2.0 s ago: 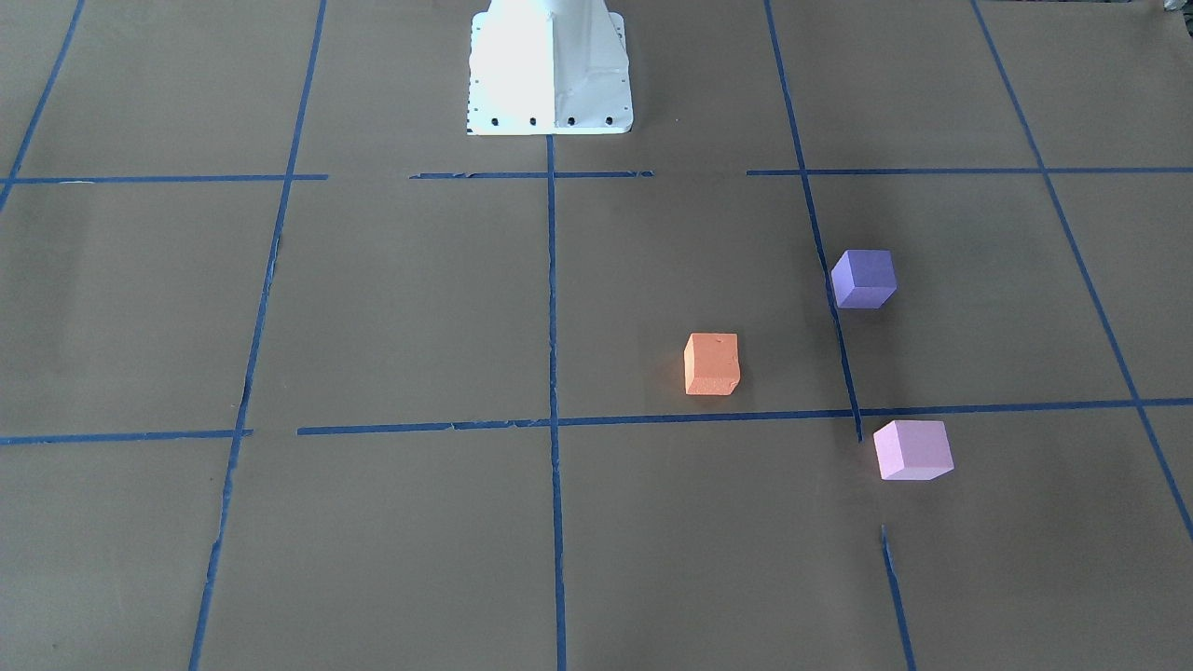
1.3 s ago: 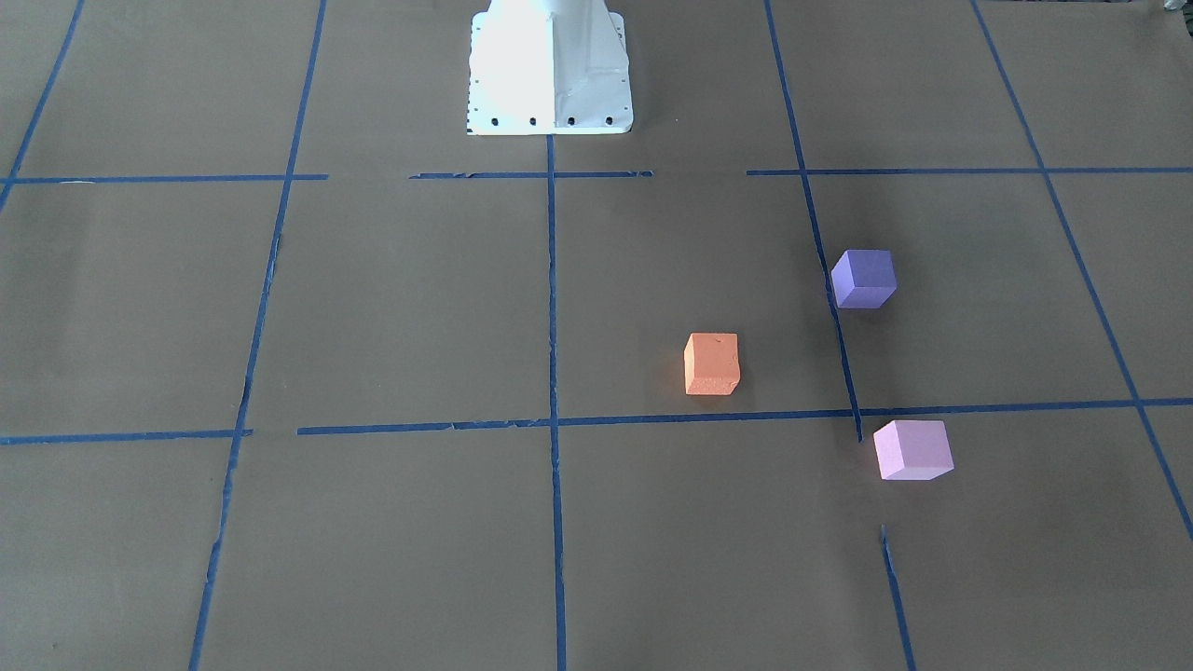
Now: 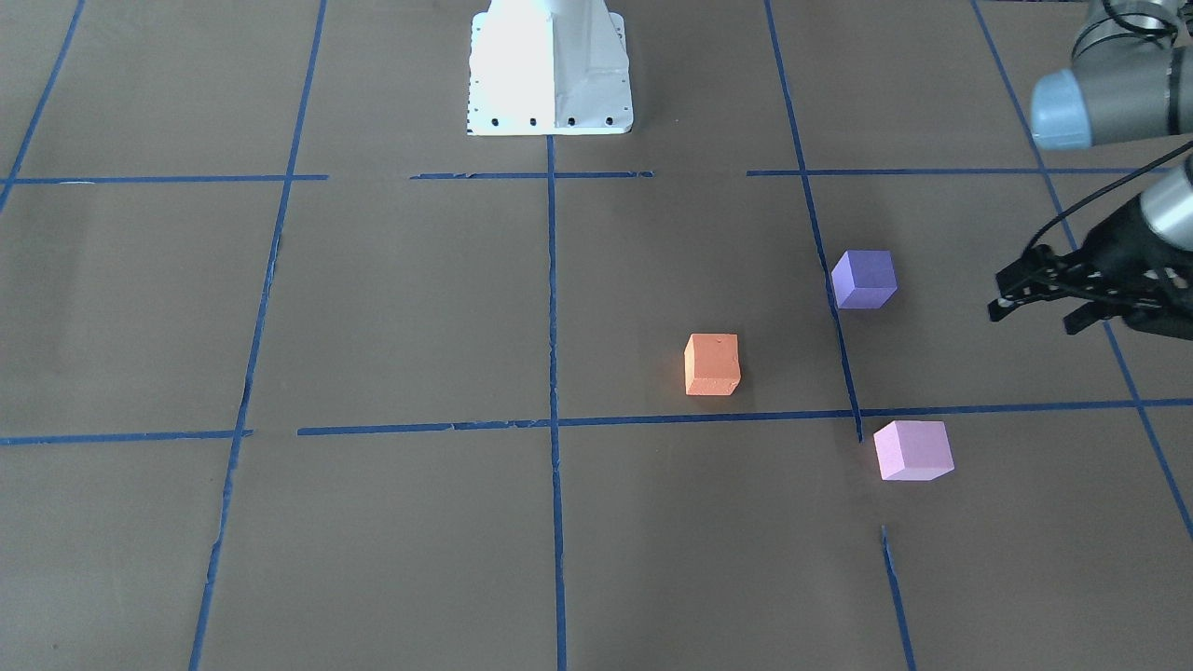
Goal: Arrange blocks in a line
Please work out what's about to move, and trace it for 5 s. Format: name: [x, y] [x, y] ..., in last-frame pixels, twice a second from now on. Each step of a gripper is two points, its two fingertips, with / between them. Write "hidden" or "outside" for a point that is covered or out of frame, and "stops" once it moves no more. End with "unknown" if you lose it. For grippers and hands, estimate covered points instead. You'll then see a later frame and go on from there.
orange block: [712, 363] [712, 363] [712, 363] [712, 363] [712, 363] [712, 363] [712, 363] [716, 363] [730, 360] [793, 351] [884, 345]
robot's left gripper: [1062, 328]/[991, 315] [824, 331]/[756, 319] [761, 341]/[694, 333] [758, 347]/[691, 344] [748, 349]/[682, 347] [743, 355]/[678, 354] [736, 357]/[675, 355] [730, 363]/[676, 361] [723, 359]/[683, 358] [803, 344]/[761, 344] [921, 333]/[881, 330]

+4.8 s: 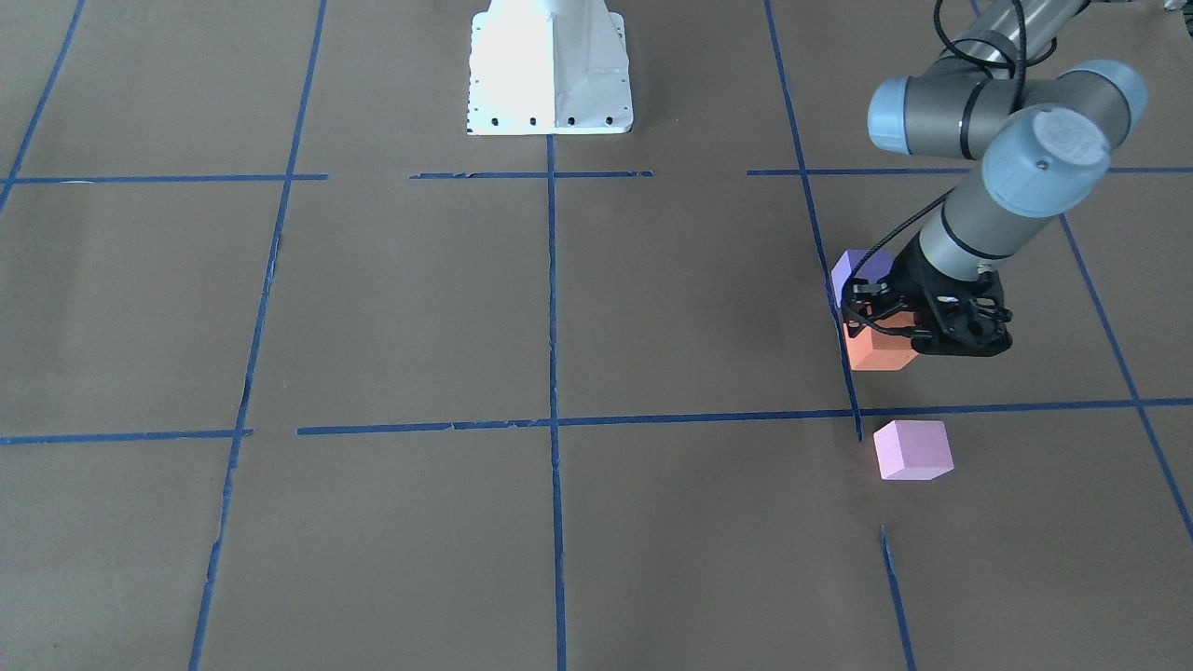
orange block: [878, 341] [895, 352] [913, 362] [896, 360] stops
robot's left gripper: [891, 335]/[850, 333] [934, 342]/[895, 338] [929, 362]/[891, 359] [903, 359]/[867, 356] [895, 357]/[859, 355] [895, 357]/[859, 355] [897, 357]/[860, 356] [912, 356]/[852, 354] [924, 357]/[862, 354] [981, 347]/[912, 348] [1077, 346]/[999, 341]

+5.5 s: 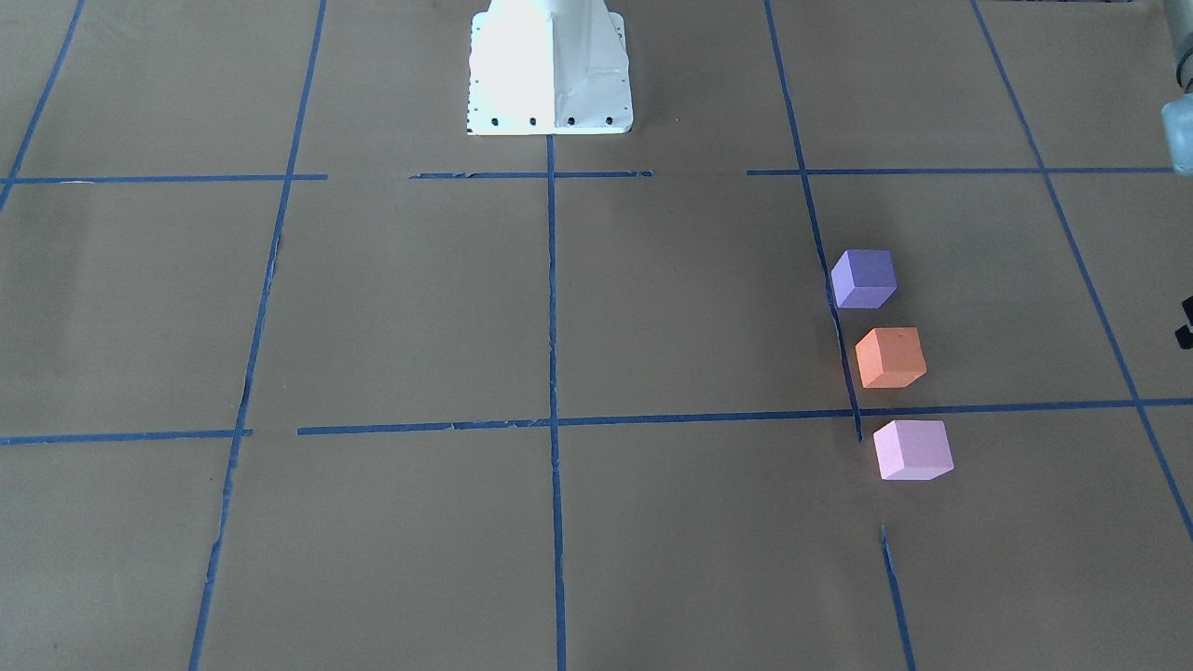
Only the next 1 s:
robot's left gripper: outside/[1184, 343] outside outside

